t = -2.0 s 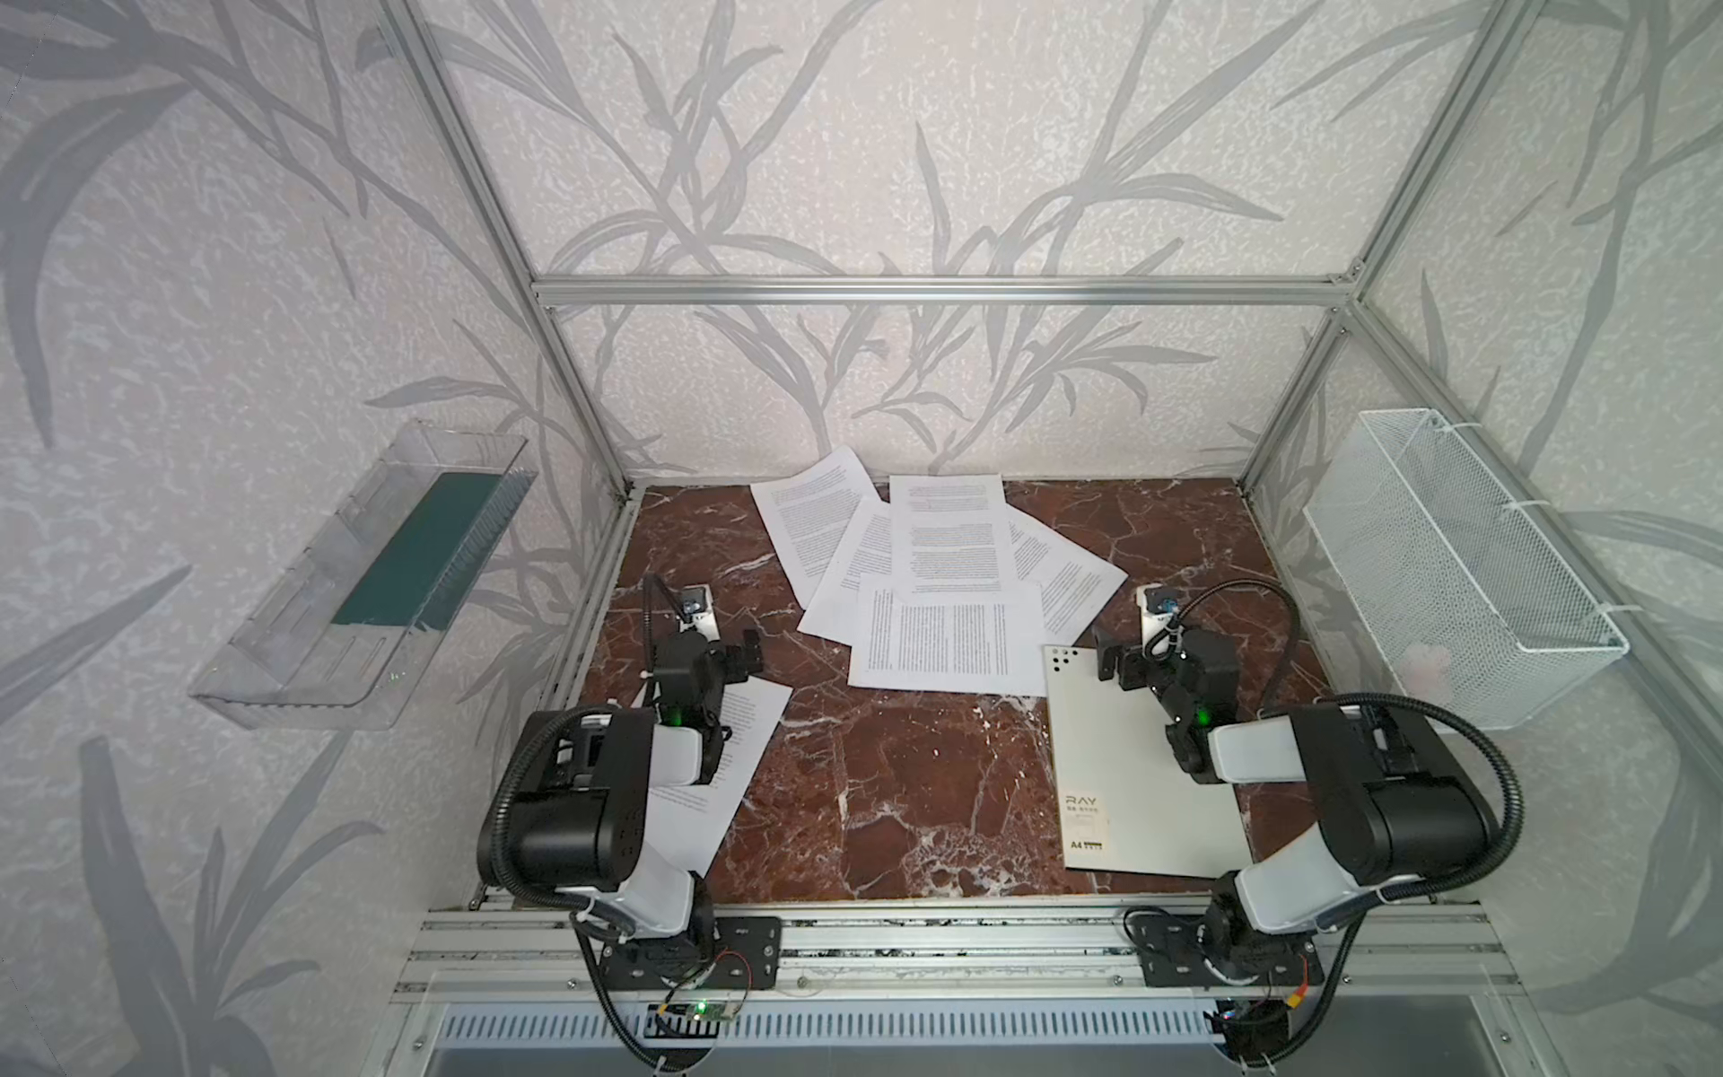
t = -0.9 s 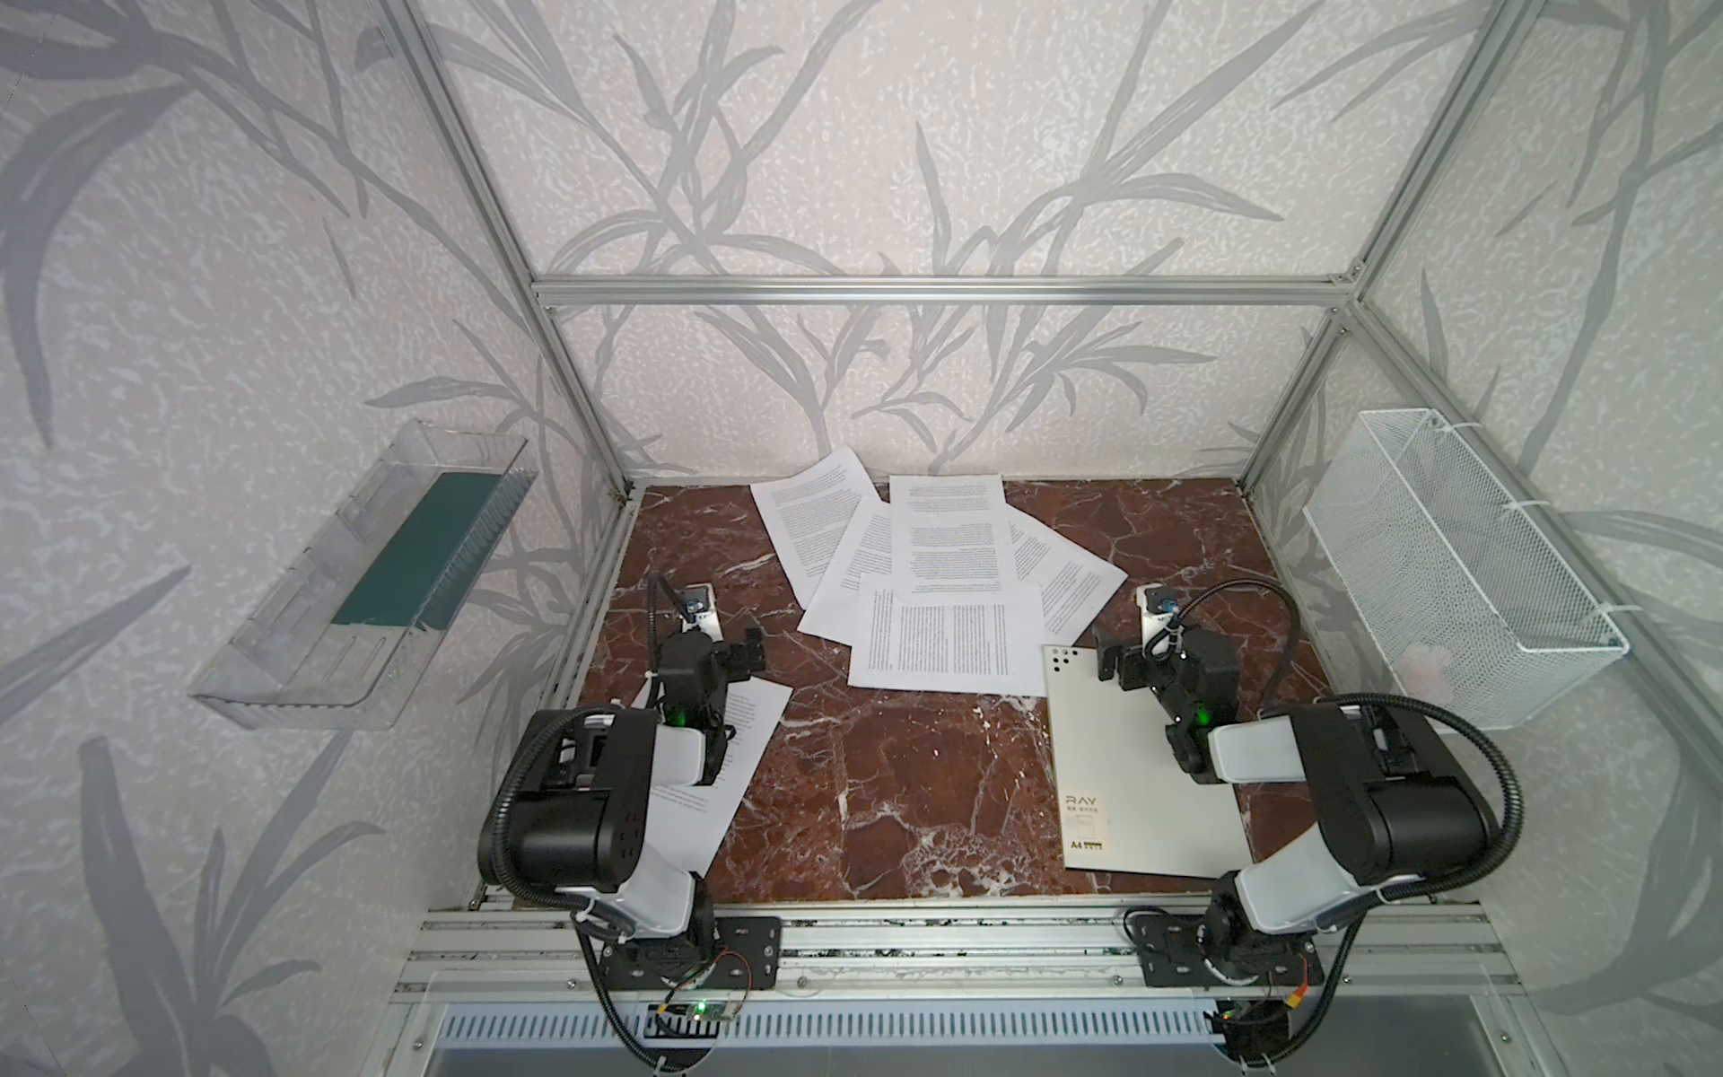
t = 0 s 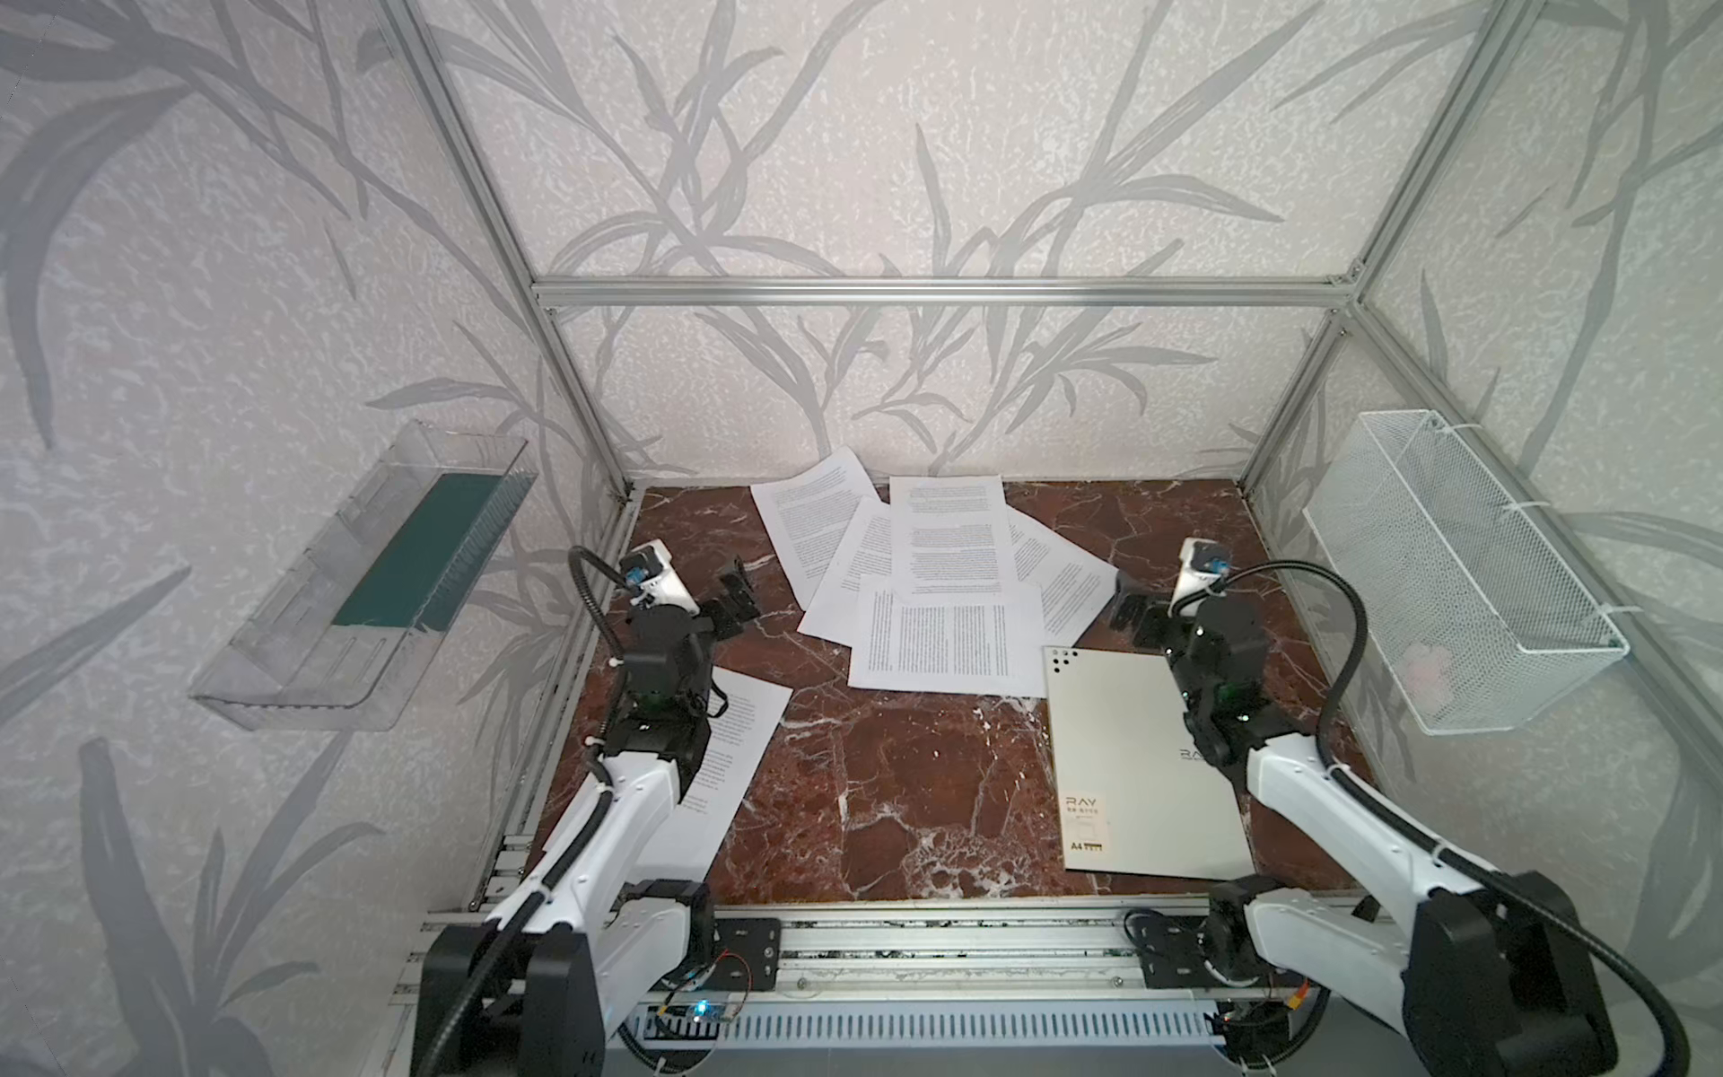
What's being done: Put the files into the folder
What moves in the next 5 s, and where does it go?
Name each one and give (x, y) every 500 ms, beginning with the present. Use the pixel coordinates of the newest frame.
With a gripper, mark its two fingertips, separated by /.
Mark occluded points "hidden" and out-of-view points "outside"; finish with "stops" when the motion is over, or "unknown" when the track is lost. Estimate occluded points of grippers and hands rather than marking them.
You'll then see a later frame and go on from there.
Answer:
cream folder with black interior: (1141, 757) (1141, 757) (1141, 757) (1134, 747) (1098, 699) (1075, 685) (1074, 684) (1076, 684) (1081, 680) stops
printed white sheet: (948, 635) (948, 635) (947, 634) (940, 627) (928, 609) stops
printed white sheet: (1037, 574) (1037, 574) (1037, 574) (1035, 569) (1027, 543) stops
robot's left gripper: (671, 580)/(737, 556) (889, 644)/(931, 624) (997, 728)/(1049, 725) (1042, 725)/(1092, 721) (1027, 656)/(1076, 644) (975, 644)/(1027, 630) (970, 759)/(1007, 736) (988, 742)/(1013, 718) (998, 725)/(1006, 715) (1010, 704)/(1010, 703) (1013, 703)/(1014, 702)
robot's right gripper: (1123, 572)/(1194, 580) (1176, 658)/(1215, 708) (1183, 708)/(1227, 765) (1175, 699)/(1218, 754) (1138, 672)/(1180, 720) (1112, 671)/(1148, 717) (1110, 671)/(1145, 713) (1104, 677)/(1138, 718) (1104, 677)/(1138, 718) (1125, 679)/(1167, 718) (1117, 686)/(1157, 726)

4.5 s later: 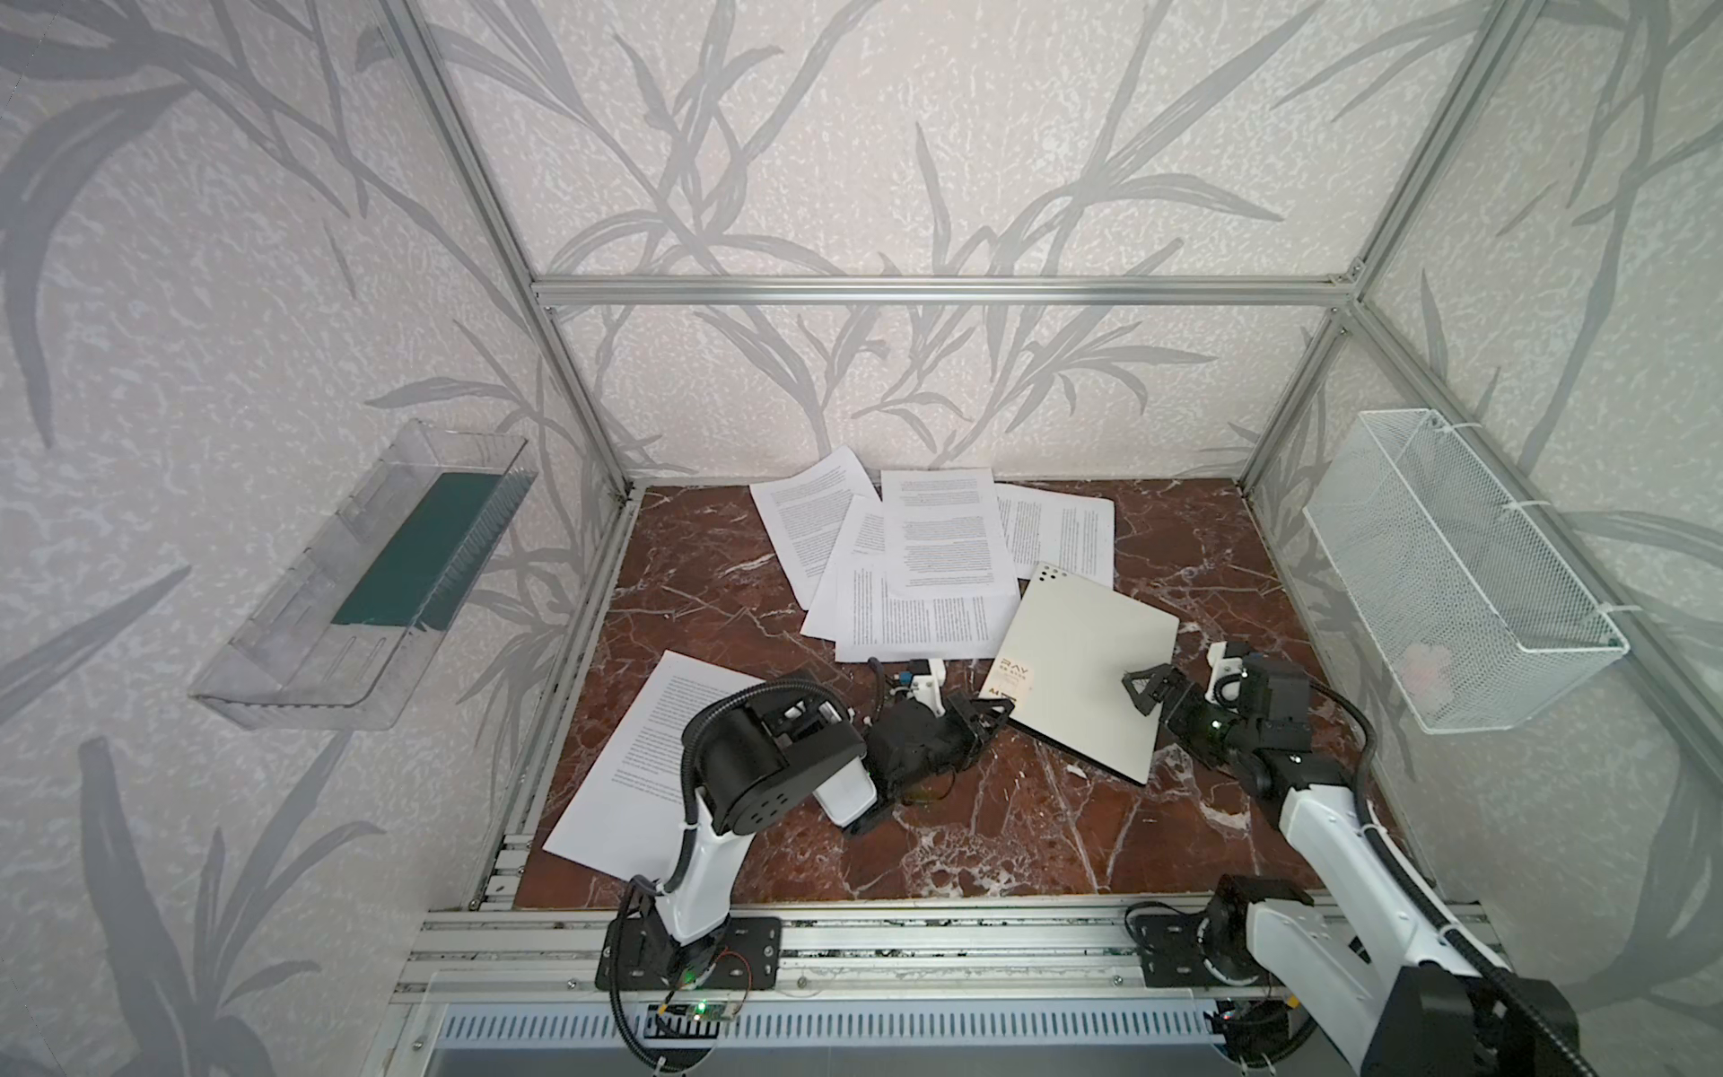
printed white sheet: (670, 770) (670, 770) (670, 770) (670, 770) (670, 770) (670, 770) (670, 770) (678, 757) (738, 627) stops
robot's left gripper: (1010, 704)/(1010, 703) (1013, 703)/(1014, 702) (1014, 702)/(1014, 701) (1013, 701)/(1015, 697) (1022, 730)/(1050, 716) (897, 740)/(962, 745) (700, 744)/(758, 700) (711, 733)/(760, 684) (765, 611)/(800, 570) (771, 607)/(817, 569) (745, 683)/(803, 656)
robot's right gripper: (1125, 679)/(1167, 718) (1117, 686)/(1157, 726) (1121, 680)/(1151, 716) (1141, 679)/(1142, 682) (1152, 663)/(1154, 665) (1150, 665)/(1152, 667) (1143, 664)/(1145, 666) (1135, 666)/(1137, 667) (1134, 665)/(1136, 666) (1145, 658)/(1147, 659) (1115, 677)/(1118, 678)

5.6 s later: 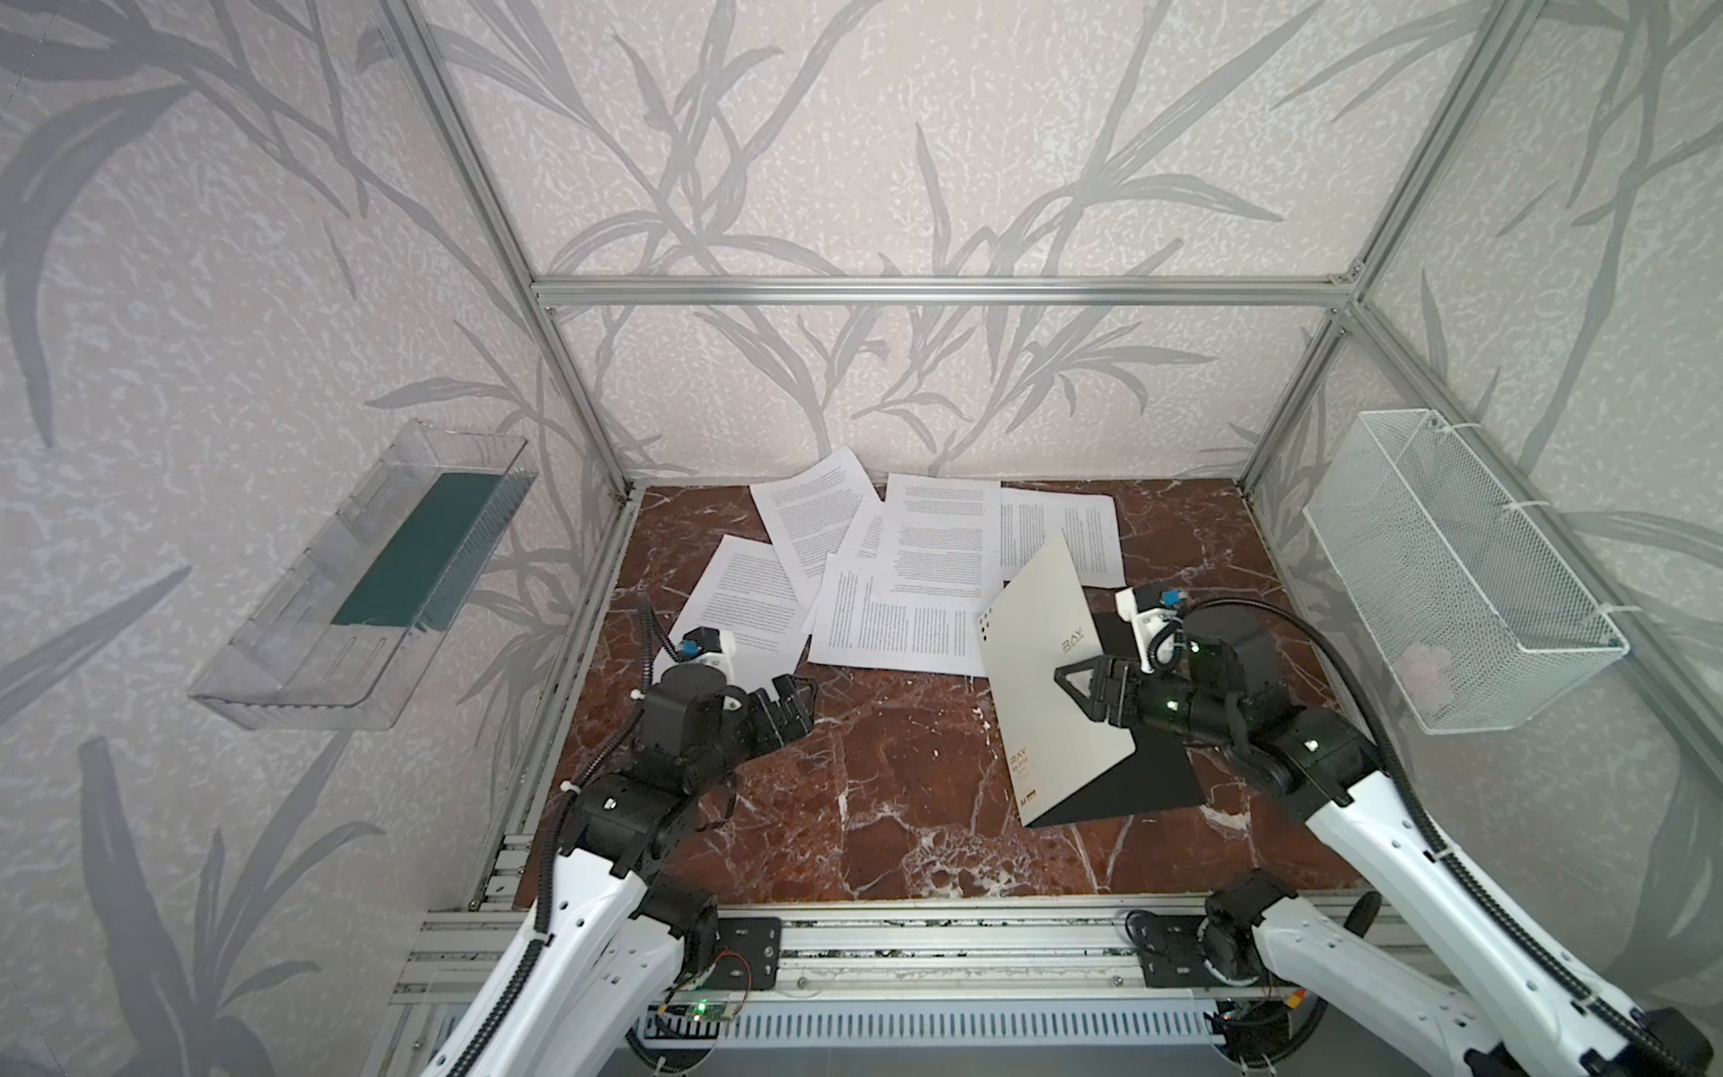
cream folder with black interior: (1074, 695) (1015, 711) (1010, 727) (1010, 727) (1010, 727) (1010, 727) (1010, 727) (1010, 727) (1007, 724) (1004, 717) (1002, 710)
robot's left gripper: (756, 706)/(815, 684) (725, 663)/(782, 649) (759, 694)/(813, 680) (848, 746)/(896, 727) (879, 744)/(930, 735) (874, 739)/(927, 733) (874, 737)/(928, 731) (874, 736)/(928, 729) (870, 729)/(926, 722) (848, 717)/(909, 711) (840, 706)/(902, 700)
robot's right gripper: (1053, 675)/(1085, 676) (846, 707)/(901, 685) (851, 665)/(900, 653) (1005, 688)/(1045, 692) (1019, 706)/(1038, 709) (1021, 728)/(1032, 730) (1022, 735)/(1031, 736) (1019, 744)/(1025, 745) (1020, 742)/(1023, 743) (1017, 735)/(1019, 735) (1019, 728)/(1022, 728)

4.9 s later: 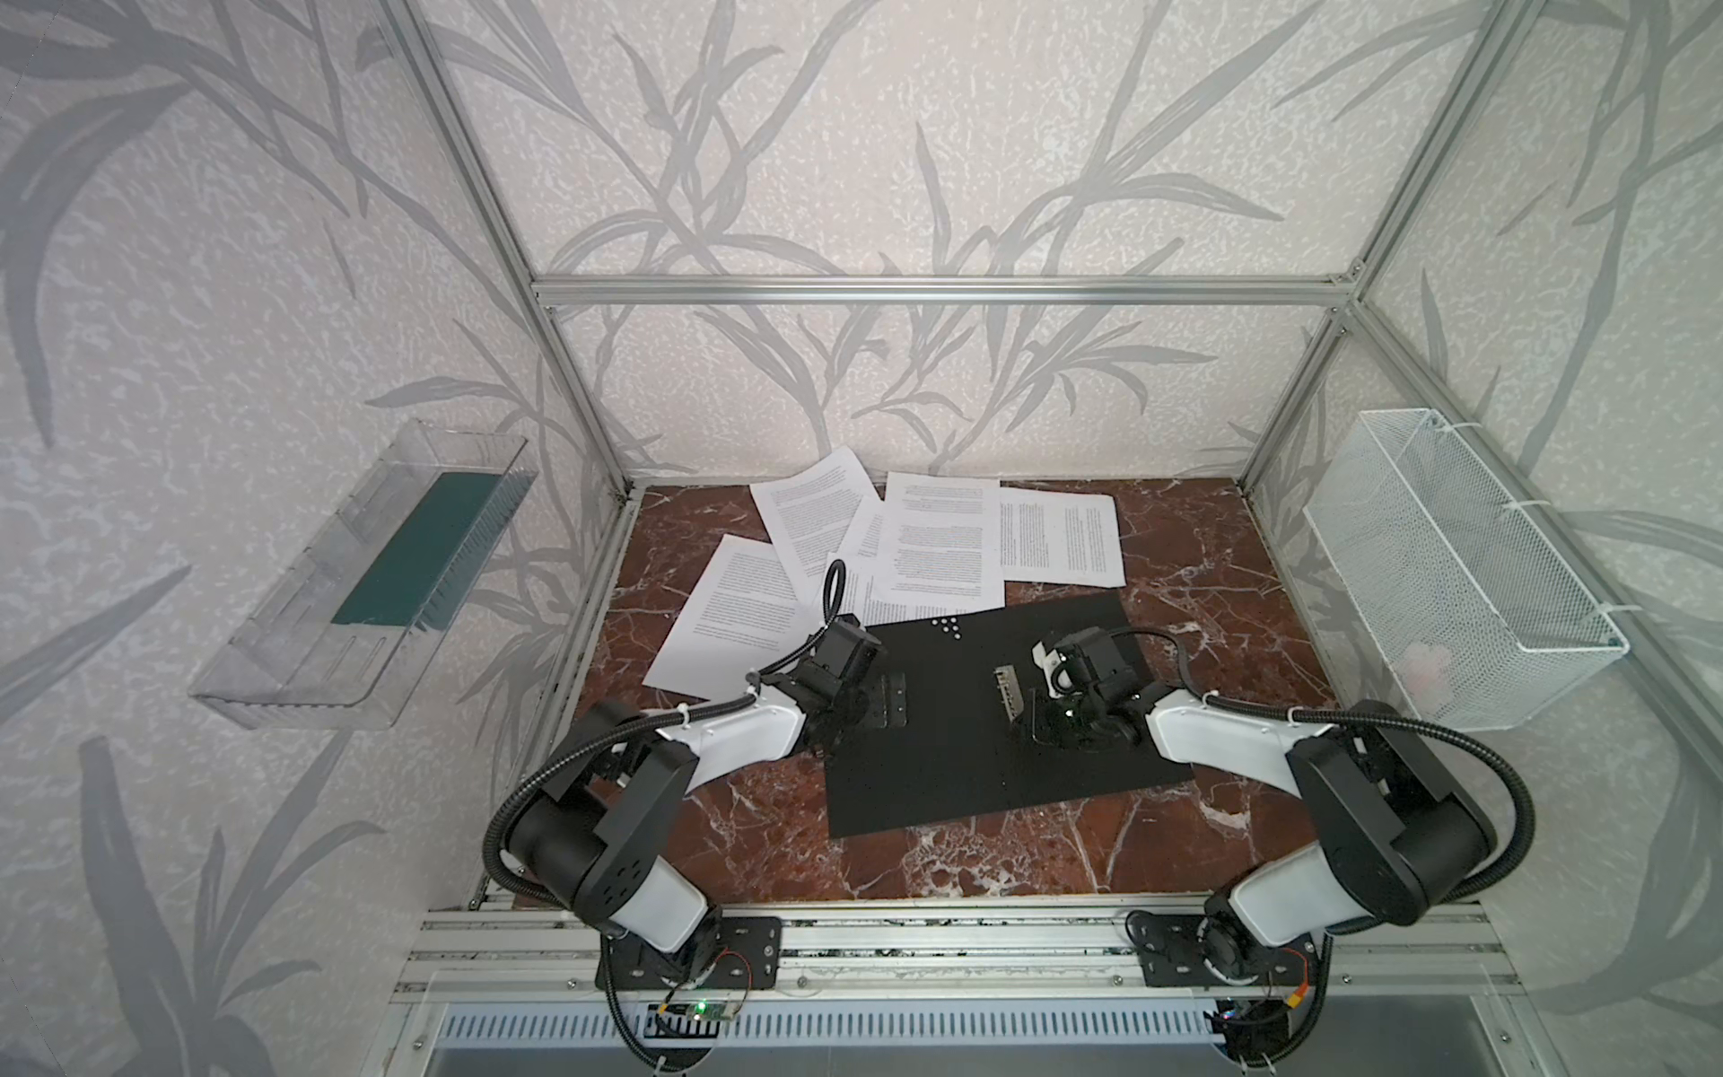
printed white sheet: (738, 622) (738, 622) (738, 622) (738, 622) (738, 622) (738, 622) (740, 622) (744, 614) (752, 596) (754, 584) (739, 592)
robot's left gripper: (840, 708)/(901, 702) (838, 700)/(900, 695) (835, 694)/(897, 688) (842, 697)/(904, 691) (784, 692)/(844, 667) (742, 741)/(777, 686) (749, 735)/(773, 678) (753, 708)/(768, 659) (760, 670)/(763, 642) (762, 652)/(763, 636) (754, 636)/(754, 635)
robot's right gripper: (1018, 728)/(1020, 728) (1022, 720)/(1025, 721) (1011, 697)/(1053, 703) (1021, 696)/(1078, 695) (971, 687)/(1024, 677) (939, 718)/(987, 701) (936, 716)/(982, 701) (937, 712)/(984, 697) (940, 708)/(987, 692) (941, 709)/(986, 698) (961, 693)/(1009, 684)

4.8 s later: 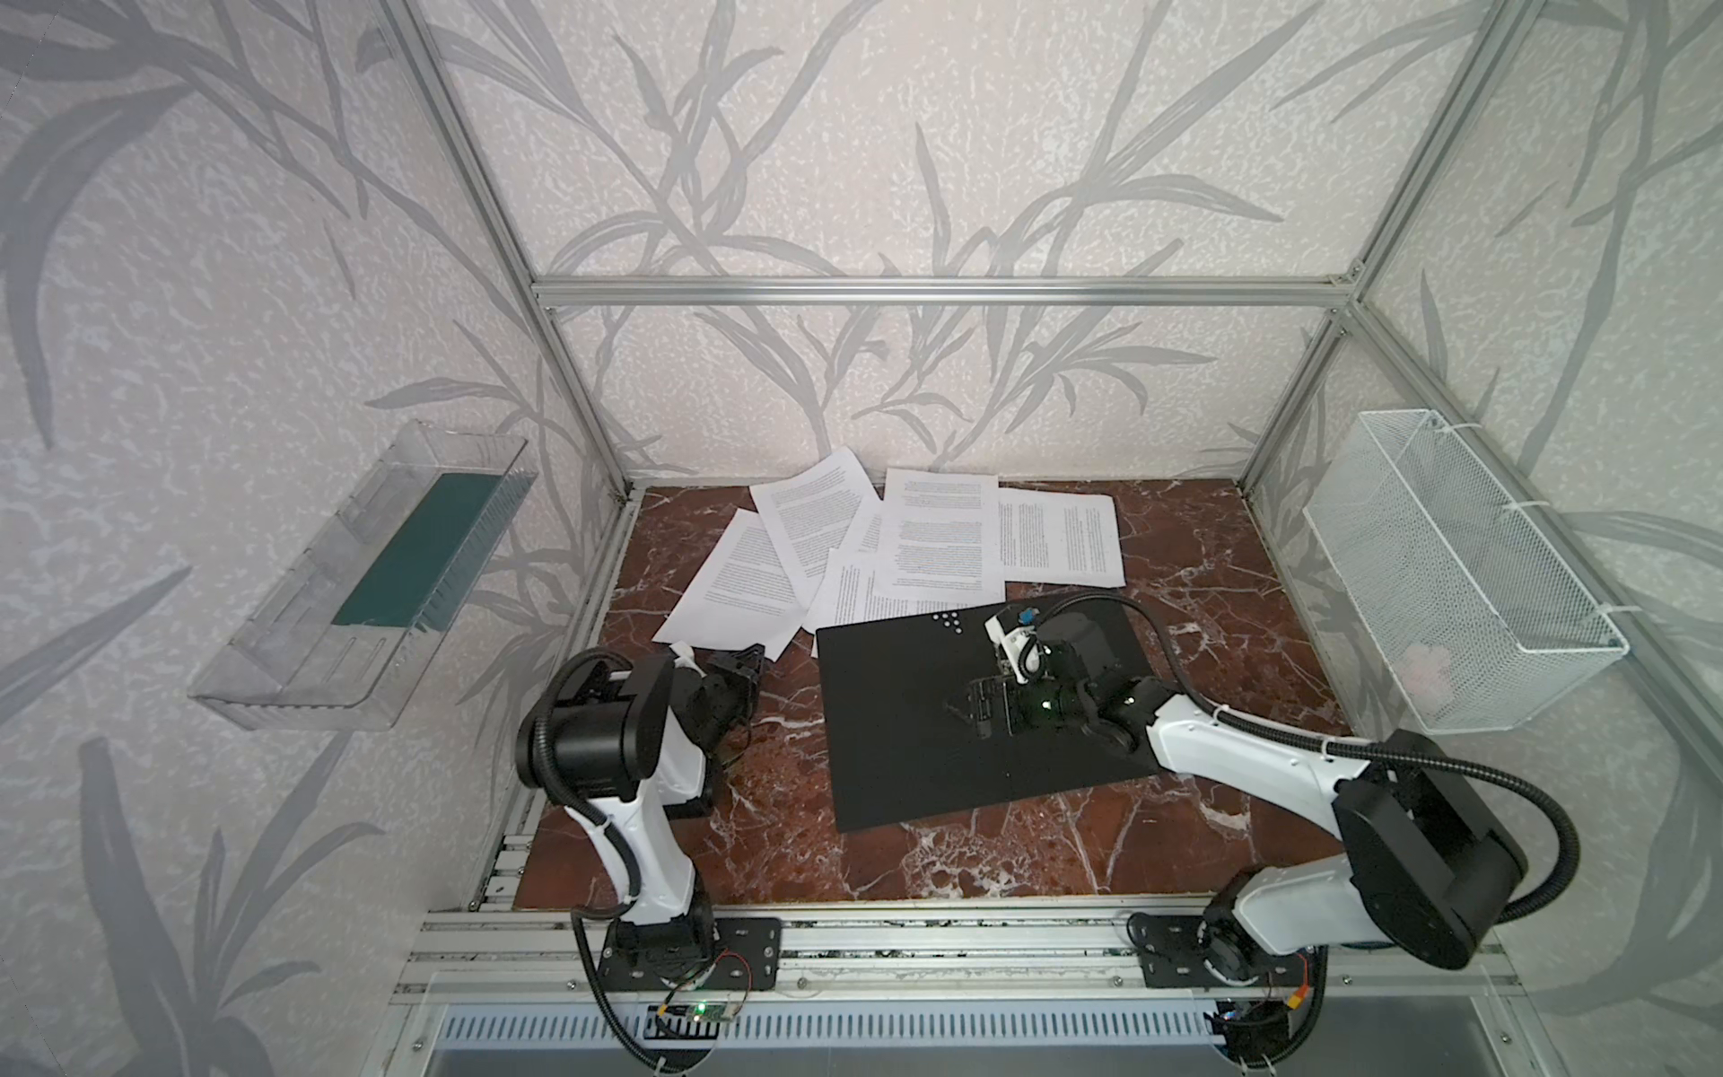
printed white sheet: (751, 584) (722, 603) (861, 598) (985, 517) (1019, 593) (1019, 626) (1014, 645) stops
robot's left gripper: (759, 648)/(759, 646) (758, 597)/(758, 596) (869, 568)/(870, 567) (975, 454)/(977, 453) (1011, 609)/(1013, 609) (972, 700)/(974, 699) (977, 715)/(979, 714) (988, 729)/(990, 728) stops
robot's right gripper: (946, 705)/(993, 694) (998, 674)/(1047, 674) (1057, 652)/(1105, 666) (1075, 656)/(1119, 678) (1099, 651)/(1141, 678) (1079, 669)/(1118, 702) (1048, 685)/(1085, 718) (1038, 666)/(1058, 695) stops

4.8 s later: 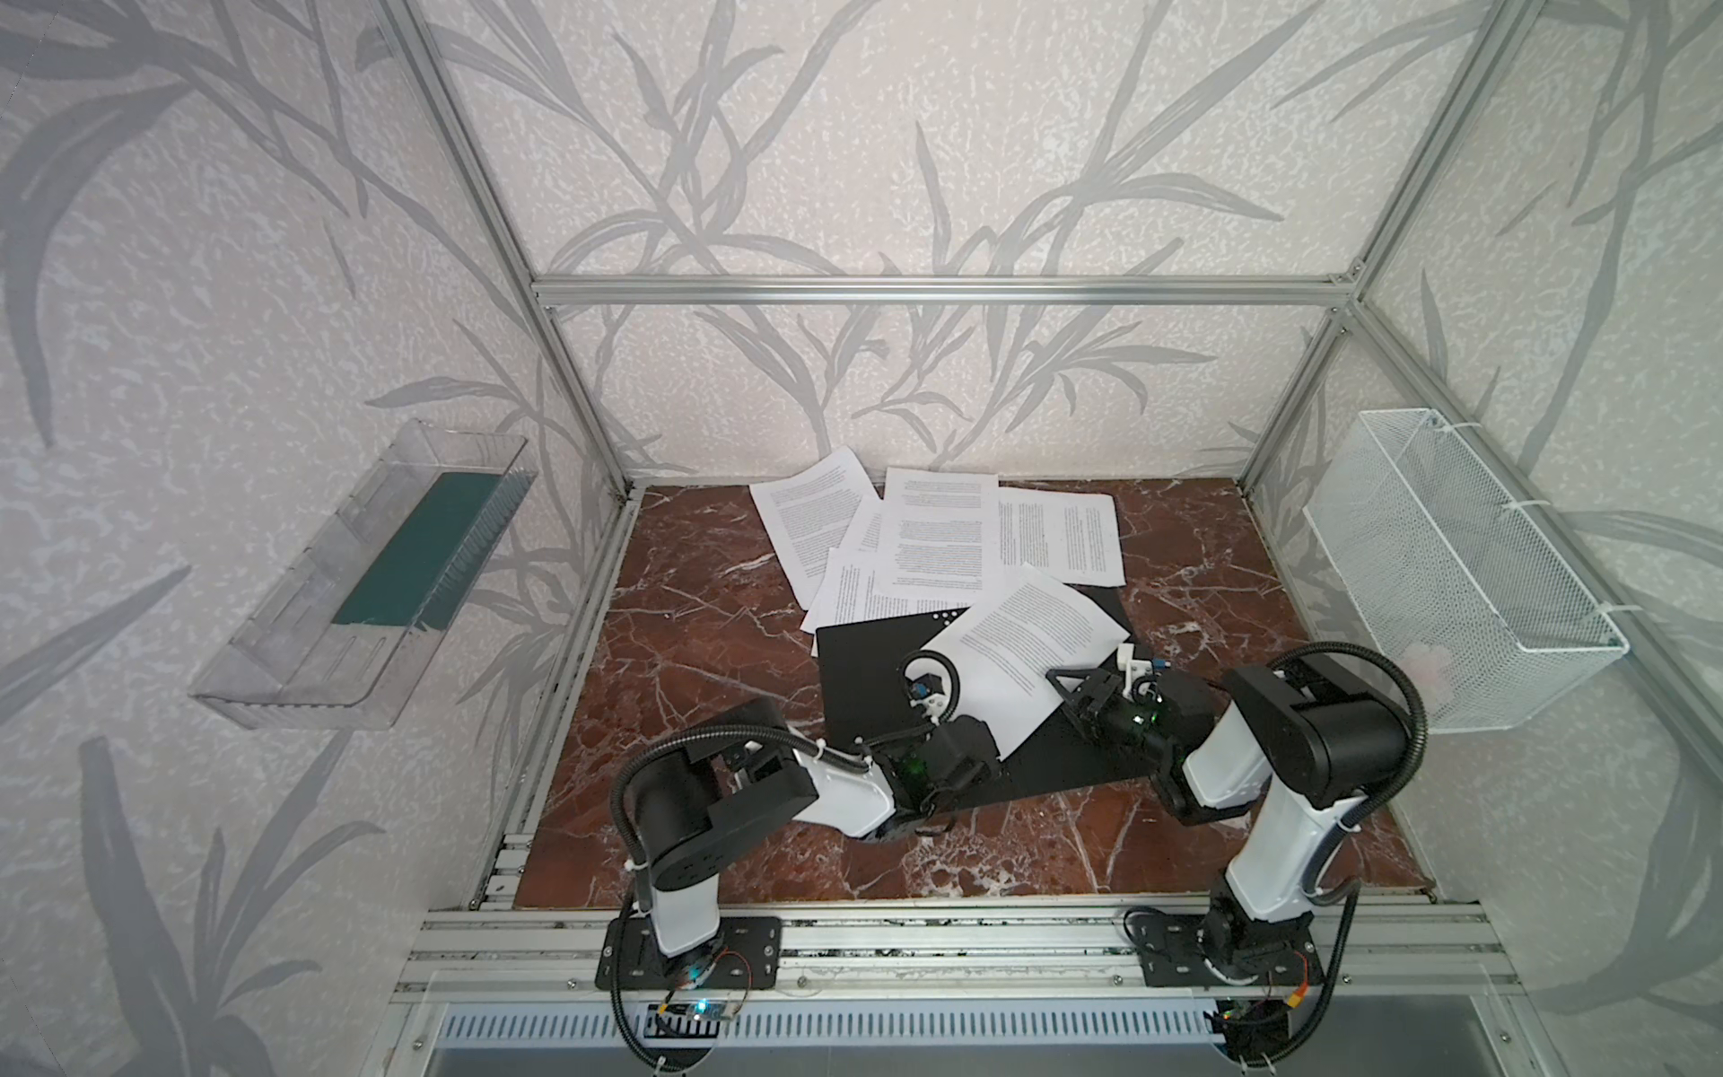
printed white sheet: (1020, 657) (1020, 657) (1020, 656) (1021, 651) (1026, 646) (1032, 632) (1019, 623) (1049, 652) (1071, 661) stops
robot's left gripper: (989, 739)/(991, 739) (993, 741)/(995, 740) (994, 742)/(998, 740) (991, 731)/(1023, 721) (912, 683)/(975, 691) (803, 703)/(876, 729) (780, 718)/(853, 751) stops
robot's right gripper: (1048, 674)/(1055, 694) (1051, 668)/(1058, 689) (1054, 671)/(1058, 682) (1057, 675)/(1058, 677) (1065, 650)/(1066, 652) (1062, 637)/(1064, 638) (1039, 621)/(1042, 621) (1100, 628)/(1104, 627) (1123, 630)/(1126, 629) (1114, 634)/(1117, 633) (1110, 648)/(1113, 647)

